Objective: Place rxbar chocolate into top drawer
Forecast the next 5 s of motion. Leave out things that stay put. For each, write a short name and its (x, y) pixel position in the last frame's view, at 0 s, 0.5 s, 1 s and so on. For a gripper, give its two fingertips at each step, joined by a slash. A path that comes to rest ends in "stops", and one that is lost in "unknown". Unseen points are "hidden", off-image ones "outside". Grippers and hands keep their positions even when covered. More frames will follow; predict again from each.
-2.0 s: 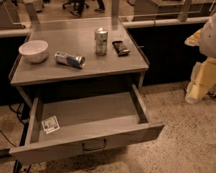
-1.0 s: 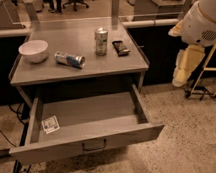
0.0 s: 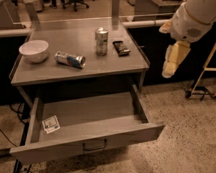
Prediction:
robot gripper: (166, 75)/(160, 30) (161, 73)/(154, 29) (155, 70)/(148, 29) (149, 65)/(142, 26) (141, 57)/(133, 21) (145, 54)/(140, 21) (142, 53)/(138, 20) (132, 49)/(128, 18) (127, 47)/(124, 16) (129, 52)/(127, 21) (132, 55)/(131, 26)

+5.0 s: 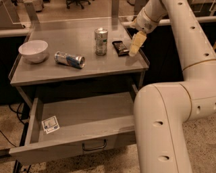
robot gripper: (132, 55)/(131, 26) (127, 53)/(126, 24) (125, 53)/(124, 24) (124, 53)/(123, 25) (123, 55)/(122, 27) (123, 57)/(122, 29) (124, 59)/(124, 32) (124, 60)/(124, 33) (122, 61)/(123, 34) (121, 60)/(122, 37) (121, 56)/(122, 42)

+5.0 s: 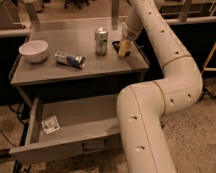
dark chocolate rxbar: (121, 48) (121, 48) (121, 48) (124, 46) (131, 41) (131, 34) (132, 27) (131, 27) (130, 29) (126, 36) (125, 42)
robot gripper: (121, 56)/(122, 42) (121, 53)/(122, 45) (121, 52)/(122, 46) (124, 49)/(124, 43) (131, 42)/(131, 38) (131, 35)/(131, 31) (132, 28)/(131, 25) (132, 28)/(130, 25) (130, 29)/(129, 26) (127, 36)/(126, 32) (126, 42)/(125, 38)

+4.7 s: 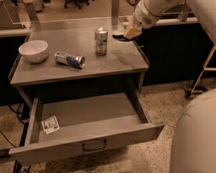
dark chocolate rxbar: (125, 38) (125, 43) (124, 49) (124, 53) (122, 61) (119, 74) (115, 86) (112, 93) (108, 101) (104, 106) (102, 109)
robot gripper: (126, 38)/(125, 34) (126, 44)/(124, 40) (126, 49)/(124, 45) (125, 52)/(124, 49) (123, 62)/(121, 58) (120, 75)/(118, 71) (115, 86)/(114, 82) (112, 95)/(111, 90) (108, 102)/(107, 98) (104, 108)/(104, 104) (103, 111)/(102, 107)

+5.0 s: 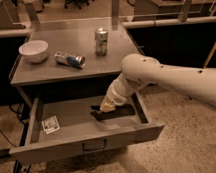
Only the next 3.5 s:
dark chocolate rxbar: (102, 109) (104, 113) (107, 115) (111, 117) (112, 117) (112, 117) (114, 122) (115, 127)
gray drawer with metal handle: (88, 122) (88, 122) (88, 122) (88, 122) (88, 122) (88, 122) (89, 127) (89, 131)
robot gripper: (103, 111)/(102, 107) (104, 114)/(104, 110) (107, 117)/(108, 113) (111, 121)/(112, 115) (112, 123)/(113, 116) (112, 123)/(113, 116) (111, 130)/(115, 113) (111, 137)/(116, 110)

